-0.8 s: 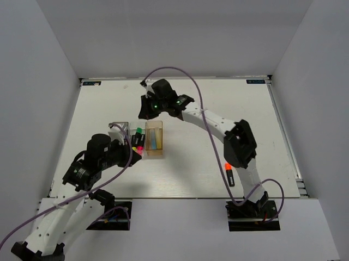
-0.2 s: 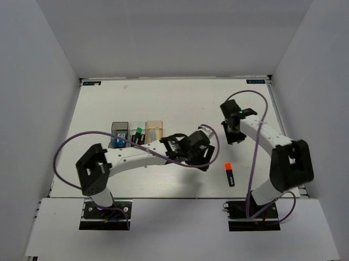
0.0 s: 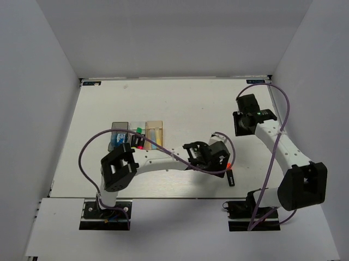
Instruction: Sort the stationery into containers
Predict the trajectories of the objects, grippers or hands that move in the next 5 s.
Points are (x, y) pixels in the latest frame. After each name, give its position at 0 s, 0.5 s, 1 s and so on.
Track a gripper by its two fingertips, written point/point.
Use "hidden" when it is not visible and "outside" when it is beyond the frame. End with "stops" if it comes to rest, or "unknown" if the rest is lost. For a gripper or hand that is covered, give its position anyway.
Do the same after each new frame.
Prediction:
black highlighter with orange cap: (230, 175) (230, 175) (230, 175) (230, 175) hidden hidden hidden hidden hidden hidden (141, 144)
robot's left gripper: (206, 167)/(223, 173) (226, 169)/(241, 172) (225, 173)/(239, 175) (220, 172)/(234, 174) (204, 175)/(215, 177) (203, 174)/(206, 175) (182, 173)/(186, 175) (155, 146)/(160, 147) (130, 140)/(135, 139) (129, 141)/(142, 139) (133, 135)/(146, 135)
robot's right gripper: (239, 134)/(246, 133) (246, 133)/(253, 133) (249, 131)/(256, 132) (250, 131)/(256, 132) (250, 131)/(256, 132) (249, 131)/(255, 132) (243, 132)/(255, 135) (240, 133)/(252, 135) (239, 134)/(251, 136) (238, 134)/(252, 137) (236, 136)/(250, 138)

